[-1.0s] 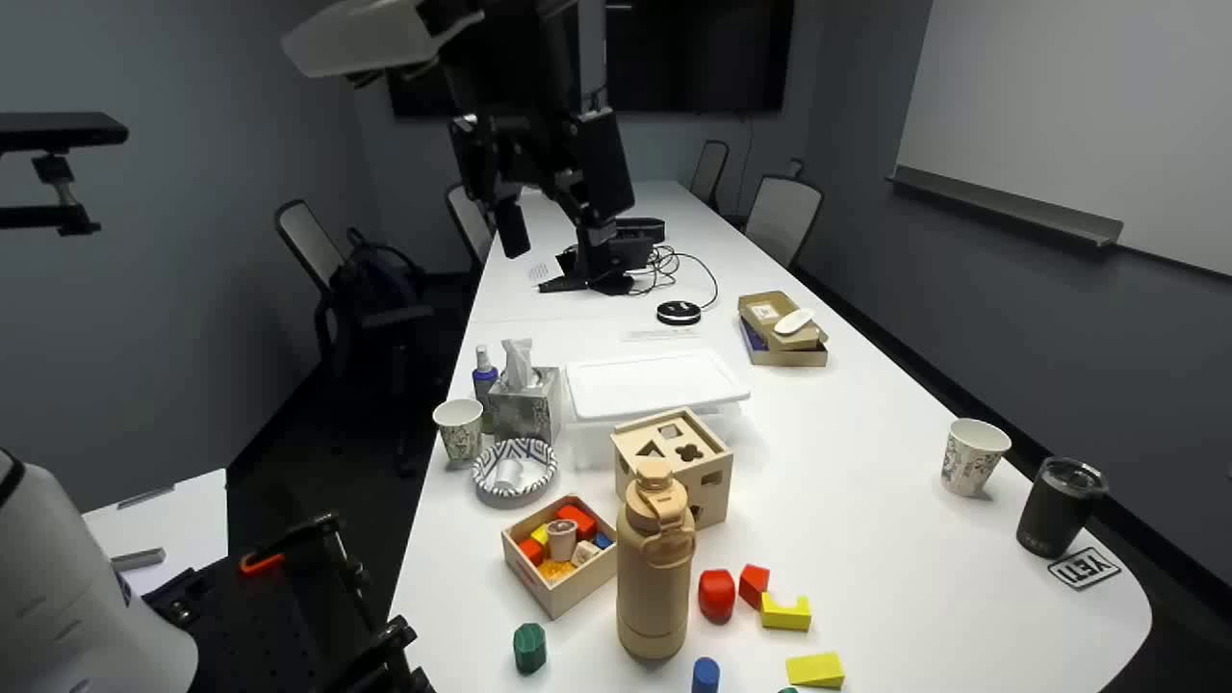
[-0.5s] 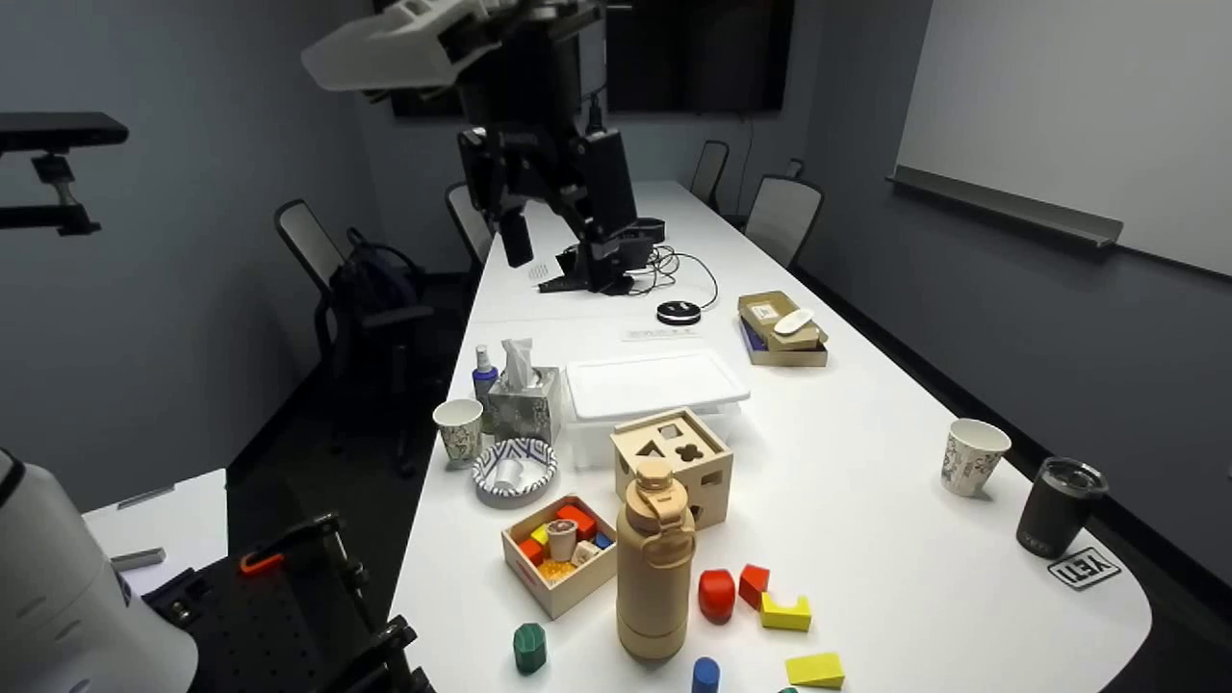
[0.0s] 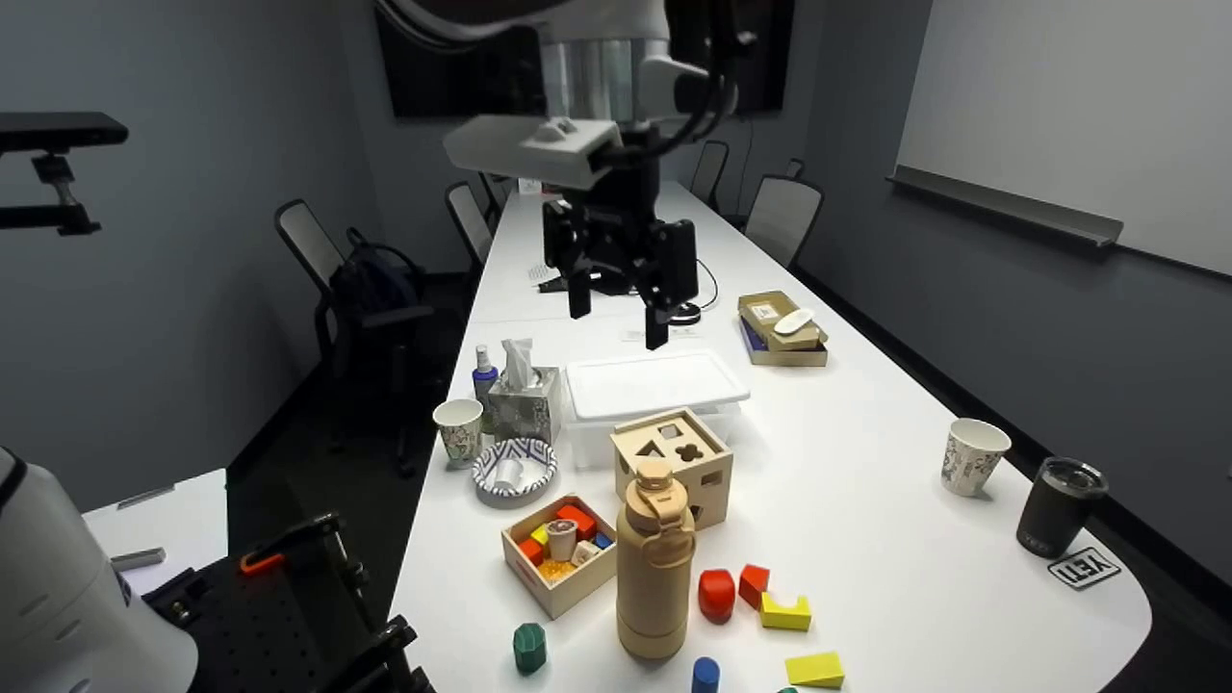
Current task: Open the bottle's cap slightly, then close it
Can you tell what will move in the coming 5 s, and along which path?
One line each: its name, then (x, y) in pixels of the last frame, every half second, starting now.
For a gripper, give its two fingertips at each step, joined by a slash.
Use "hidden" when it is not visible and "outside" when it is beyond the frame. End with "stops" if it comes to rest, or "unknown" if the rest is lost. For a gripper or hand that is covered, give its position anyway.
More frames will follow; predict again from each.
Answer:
gripper: (658, 342)/(586, 315) (697, 426)/(628, 398) (696, 482)/(630, 450) (688, 493)/(624, 461) (677, 492)/(637, 473) (678, 487)/(647, 473) (684, 488)/(651, 479) (681, 485)/(646, 477) (683, 486)/(650, 476) (679, 487)/(650, 474) (671, 486)/(649, 468)

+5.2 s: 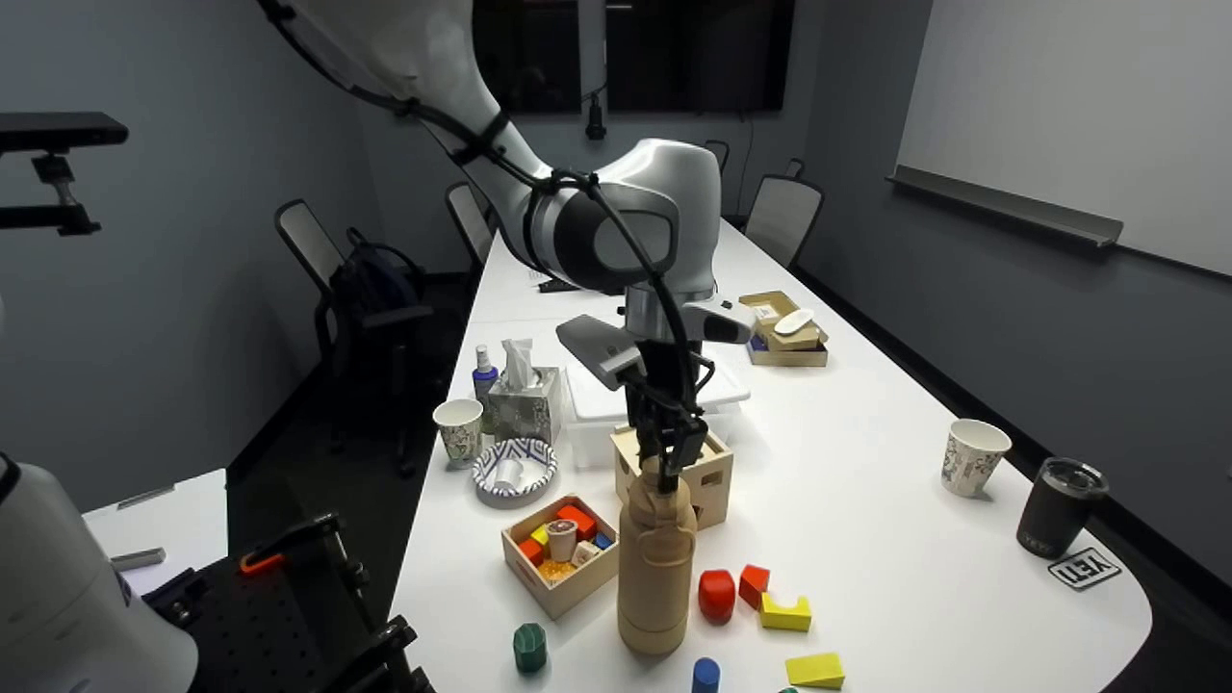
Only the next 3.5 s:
gripper: (670, 487)/(651, 468) (666, 486)/(656, 465) (667, 482)/(663, 461) (663, 480)/(661, 460) (643, 513)/(644, 476) (641, 512)/(643, 468) (636, 509)/(639, 464) (610, 488)/(609, 441)

